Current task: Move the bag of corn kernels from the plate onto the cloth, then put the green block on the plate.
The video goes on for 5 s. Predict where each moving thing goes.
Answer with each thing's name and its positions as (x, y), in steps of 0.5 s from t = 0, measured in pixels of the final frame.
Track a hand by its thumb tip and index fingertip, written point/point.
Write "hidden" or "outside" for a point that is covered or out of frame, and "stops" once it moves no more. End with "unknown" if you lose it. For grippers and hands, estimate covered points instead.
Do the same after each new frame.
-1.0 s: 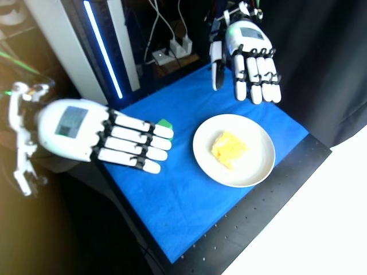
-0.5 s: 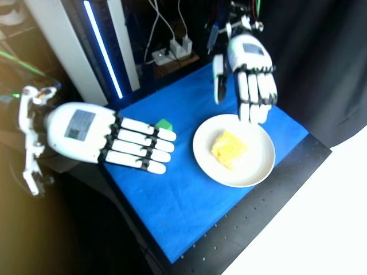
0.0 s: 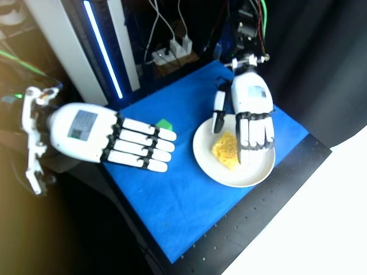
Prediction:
yellow bag of corn kernels: (229, 150) (226, 148) (229, 142) (221, 121) (211, 98) (205, 86) (203, 93) (202, 100) stops
left white robot hand: (132, 128)/(175, 136) (132, 128)/(175, 136) (132, 128)/(174, 137) (132, 129)/(174, 138) (132, 129)/(173, 140) (134, 127)/(174, 137) (139, 122)/(179, 127) (143, 117)/(183, 118) (149, 120)/(181, 120) (155, 123)/(179, 123) (161, 119)/(182, 119)
right white robot hand: (216, 132)/(244, 164) (208, 138)/(231, 171) (218, 138)/(232, 158) (213, 117)/(223, 134) (203, 92)/(212, 107) (199, 74)/(213, 89) (201, 70)/(232, 87) (203, 66)/(251, 84) (209, 65)/(256, 81) (215, 65)/(261, 78) (217, 65)/(261, 78)

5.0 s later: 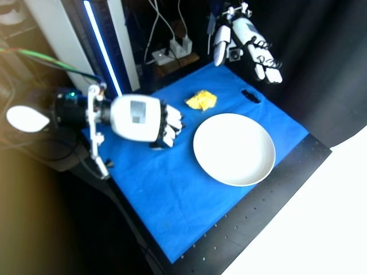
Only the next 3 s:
left white robot hand: (161, 119)/(182, 119) (179, 115)/(202, 117) (222, 117)/(245, 121) (232, 133)/(252, 134) (232, 137)/(259, 136) (224, 123)/(259, 118) (213, 105)/(257, 94)
right white robot hand: (217, 65)/(261, 78) (216, 65)/(259, 80) (217, 69)/(261, 81) (218, 74)/(259, 86) (220, 76)/(259, 87) stops

